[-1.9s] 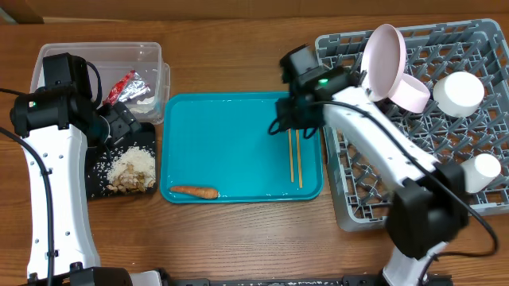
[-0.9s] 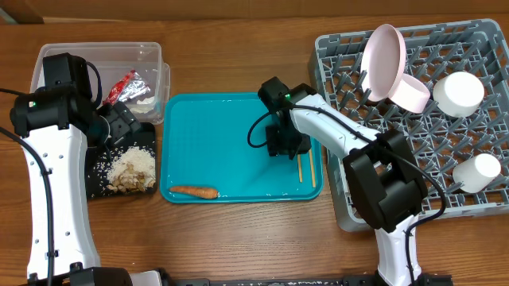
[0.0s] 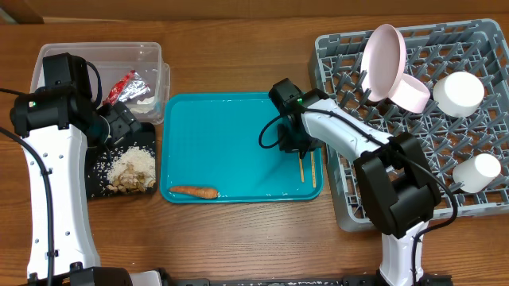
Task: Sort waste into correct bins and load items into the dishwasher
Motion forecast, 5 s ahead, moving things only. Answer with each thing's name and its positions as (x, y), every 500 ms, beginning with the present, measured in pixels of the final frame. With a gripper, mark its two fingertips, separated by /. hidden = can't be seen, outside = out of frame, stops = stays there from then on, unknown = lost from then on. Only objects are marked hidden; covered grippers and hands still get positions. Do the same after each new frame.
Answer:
wooden chopstick: (299, 140) (319, 136) (338, 132) (340, 130) hidden hidden hidden hidden hidden hidden hidden
wooden chopstick: (311, 145) (311, 145) (311, 145) (311, 145) (311, 145) (311, 145) (310, 145) (305, 146) (306, 136) (329, 96) (354, 123)
robot's left gripper: (100, 156)/(133, 130) (100, 156)/(133, 130) (100, 156)/(133, 130) (100, 156)/(133, 130) (100, 157)/(133, 130) (100, 156)/(133, 130) (100, 156)/(133, 130) (100, 157)/(133, 130) (100, 157)/(133, 130) (102, 156)/(136, 129) (114, 153)/(148, 128)
robot's right gripper: (294, 147)/(304, 146) (300, 135)/(300, 135) (347, 125)/(347, 125) (343, 138)/(352, 137) (314, 111)/(329, 109) (296, 140)/(310, 137) (302, 152)/(316, 150) (304, 154)/(308, 154) (304, 155)/(304, 155) (341, 106)/(341, 106) (358, 136)/(358, 136)

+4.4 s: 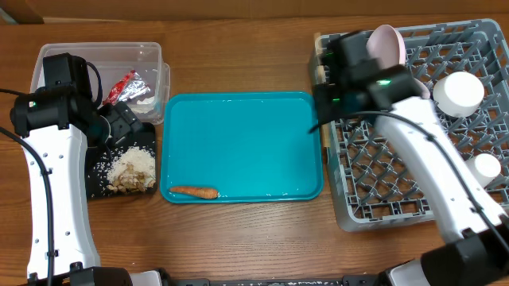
wooden chopstick: (322, 90) (355, 120) (347, 135) hidden hidden hidden hidden hidden hidden hidden hidden
orange carrot: (195, 191) (195, 191) (195, 191) (195, 191) (195, 191) (195, 191) (195, 191) (195, 191) (195, 191) (198, 187) (190, 168)
robot's left gripper: (101, 157)/(135, 129) (111, 154)/(145, 128) (121, 152)/(156, 127) (141, 151)/(178, 128) (183, 179)/(210, 155) (193, 195)/(217, 172) (192, 199)/(215, 174) (191, 197)/(215, 172) (189, 196)/(213, 172) (192, 197)/(213, 174) (205, 175)/(210, 169)
robot's right gripper: (327, 104)/(327, 104) (358, 132)/(358, 132) (348, 138)/(359, 137) (353, 124)/(366, 124) (385, 118)/(400, 121) stops

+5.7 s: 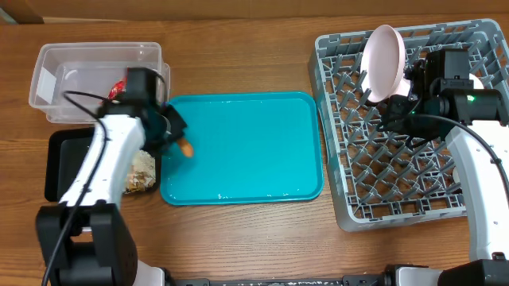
orange carrot: (176, 136) (127, 148) (96, 172) (98, 175) (100, 178) stops
robot's left gripper: (174, 138)/(178, 134) (96, 150)/(99, 146) (92, 171)/(96, 167) (95, 184)/(104, 172) (90, 154)/(113, 132) (158, 168)/(198, 161) (159, 175)/(200, 168) (149, 178)/(191, 174) (150, 182)/(192, 177) stops
robot's right gripper: (384, 119)/(399, 122) (383, 120)/(399, 123) (383, 123)/(399, 126) (383, 125)/(399, 128) (366, 94)/(390, 98) (339, 127)/(377, 128) (358, 138)/(397, 143) (369, 164)/(411, 166) (368, 164)/(411, 166) (373, 165)/(417, 163) (370, 159)/(414, 153)

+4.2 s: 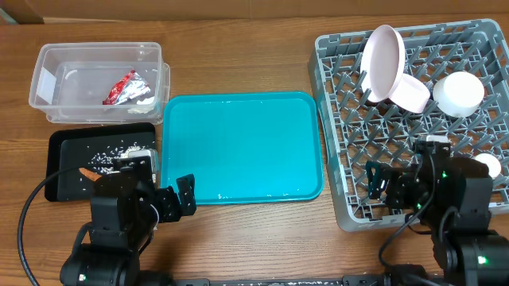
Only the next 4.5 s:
robot's left gripper: (150, 182)/(192, 177) (150, 183)/(192, 177) (150, 183)/(192, 178) (150, 183)/(192, 178) (150, 183)/(192, 178) (146, 178)/(188, 173) (144, 164)/(187, 165) (146, 167)/(189, 170) stops
robot's right gripper: (368, 166)/(411, 167) (372, 162)/(417, 157) (363, 163)/(406, 158) stops

